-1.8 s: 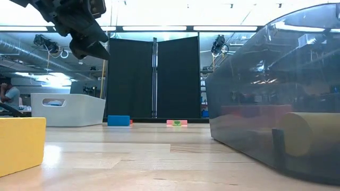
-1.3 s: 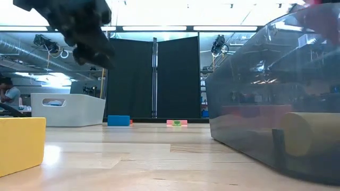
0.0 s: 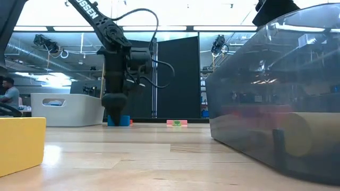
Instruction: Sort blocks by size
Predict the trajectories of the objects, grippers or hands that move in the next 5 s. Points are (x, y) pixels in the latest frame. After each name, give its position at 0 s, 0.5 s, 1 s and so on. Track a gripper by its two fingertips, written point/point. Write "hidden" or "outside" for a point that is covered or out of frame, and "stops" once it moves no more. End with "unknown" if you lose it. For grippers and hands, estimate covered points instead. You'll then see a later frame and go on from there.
blue block: (118, 120) (123, 115) (189, 35) (207, 64) (226, 93) (234, 105) stops
green cylinder block: (176, 124) (176, 124) (176, 124) (176, 124) (176, 124) (176, 124) (176, 124) (176, 123) (173, 123) (175, 101) (236, 27)
robot's left gripper: (117, 120)/(116, 126) (121, 119)/(121, 121) (193, 48)/(191, 39) (257, 51)/(260, 37) (219, 40)/(221, 6) (117, 51)/(90, 23) (35, 48)/outside (18, 47)/outside (14, 41)/outside (19, 41)/outside (17, 42)/outside
robot's right gripper: outside/(258, 19) outside/(258, 17) outside outside outside (193, 51)/(203, 57) (172, 98)/(185, 101) (169, 119)/(183, 119) (172, 128)/(180, 128) (175, 114)/(180, 114) (237, 31)/(235, 36)

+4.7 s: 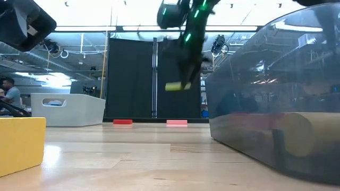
green cylinder block: (177, 86) (268, 22) (323, 84) (328, 100) (328, 100) (328, 100) (328, 100) (328, 100) (328, 100) hidden hidden
yellow arch block: (19, 145) (19, 145) (19, 145) (19, 145) (25, 145) (42, 143) (110, 108) (182, 49) (257, 52) (316, 105) (318, 106)
robot's left gripper: (19, 41)/outside (11, 44)/outside outside (12, 174)/outside outside (33, 175)/outside (99, 141)/(81, 149) (181, 52)/(179, 46) (235, 55)/(241, 42) (184, 40)/(188, 29) (129, 79)/(133, 79)
robot's right gripper: (182, 86)/(187, 86) outside/(300, 6) (320, 8)/(283, 42) outside/(272, 33) outside/(273, 31) outside/(268, 28) outside outside outside outside (193, 55)/(196, 59)

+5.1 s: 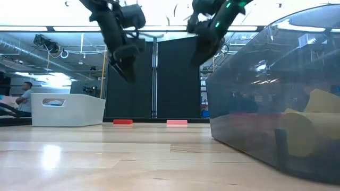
yellow arch block: (318, 106) (318, 106) (318, 106) (318, 106) (318, 106) (318, 106) (318, 106) (319, 106) (325, 107) stops
flat red block: (123, 122) (123, 122) (123, 122) (123, 122) (126, 121) (152, 101) (219, 42) (252, 51) (294, 105) stops
robot's left gripper: (129, 82)/(133, 82) (130, 105)/(132, 108) (122, 116)/(123, 117) (119, 125)/(118, 127) (119, 126)/(120, 127) (147, 106)/(147, 105) (218, 49)/(218, 41) (243, 70)/(248, 54) (207, 36)/(216, 9) (139, 31)/(142, 18) (134, 26)/(136, 13)
robot's right gripper: (191, 62)/(194, 65) (178, 88)/(180, 90) (177, 102)/(179, 104) (177, 101)/(179, 103) (176, 90)/(178, 92) (189, 15)/(192, 21) outside (185, 9)/(188, 18) (170, 23)/(175, 30) (169, 72)/(174, 75) (173, 104)/(175, 104)

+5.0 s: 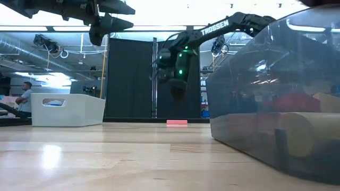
flat pink block: (177, 122) (177, 122) (177, 122) (177, 122) (177, 122) (177, 122) (180, 122) (182, 122) (184, 122) (193, 123) (194, 122)
robot's left gripper: (134, 26)/(136, 13) (133, 27)/(135, 15) (133, 28)/(135, 16) (145, 74)/(148, 71) (167, 103)/(167, 103) (161, 118)/(161, 118) (170, 120)/(170, 120) (164, 122)/(164, 122) (163, 121)/(163, 121) (178, 122)/(178, 122) (173, 116)/(173, 116)
robot's right gripper: (173, 106)/(175, 106) (175, 103)/(176, 101) (169, 63)/(173, 67) (169, 62)/(173, 63) (188, 12)/(190, 16) outside outside outside outside outside outside

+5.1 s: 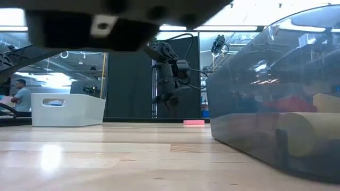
robot's left gripper: (174, 117)/(174, 117) (185, 109)/(185, 109) (174, 60)/(174, 60) (152, 37)/(152, 37) (148, 45)/(148, 45) (150, 42)/(150, 42) (145, 26)/(145, 26) (142, 18)/(142, 18) (138, 15)/(138, 15) (136, 18)/(136, 17) (138, 15)/(138, 15)
robot's right gripper: outside outside (198, 38)/(199, 40) (196, 90)/(196, 90) (197, 109)/(194, 108) (199, 100)/(197, 98) (208, 92)/(218, 95) (191, 92)/(205, 96) (205, 85)/(206, 82) (222, 110)/(219, 109) (218, 99)/(218, 98)

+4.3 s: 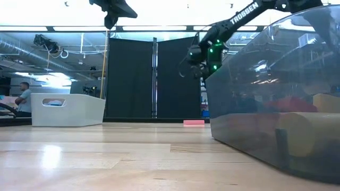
yellow arch block: (327, 107) (326, 107) (326, 107) (319, 107) (319, 107) (319, 107) (319, 107) stops
flat red block: (290, 107) (290, 106) (289, 106) (277, 107) stops
translucent grey bin: (282, 95) (280, 96) (279, 97) (274, 97) stops
red block: (268, 120) (266, 120) (263, 121) (236, 122) stops
robot's left gripper: (137, 16)/(137, 16) (137, 16)/(137, 16) (139, 13)/(139, 13) (139, 15)/(139, 15) (141, 21)/(141, 21) (163, 69)/(163, 69) (182, 110)/(184, 110) (186, 120)/(194, 122) (185, 119)/(190, 121) (187, 111)/(191, 112) (168, 109)/(167, 108)
robot's right gripper: (212, 103)/(210, 102) (223, 101)/(223, 100) (210, 109)/(210, 109) (206, 112)/(204, 111) (204, 107)/(200, 104) (203, 96)/(200, 95) (212, 41)/(213, 43) (216, 24)/(217, 26) (212, 19)/(213, 22) stops

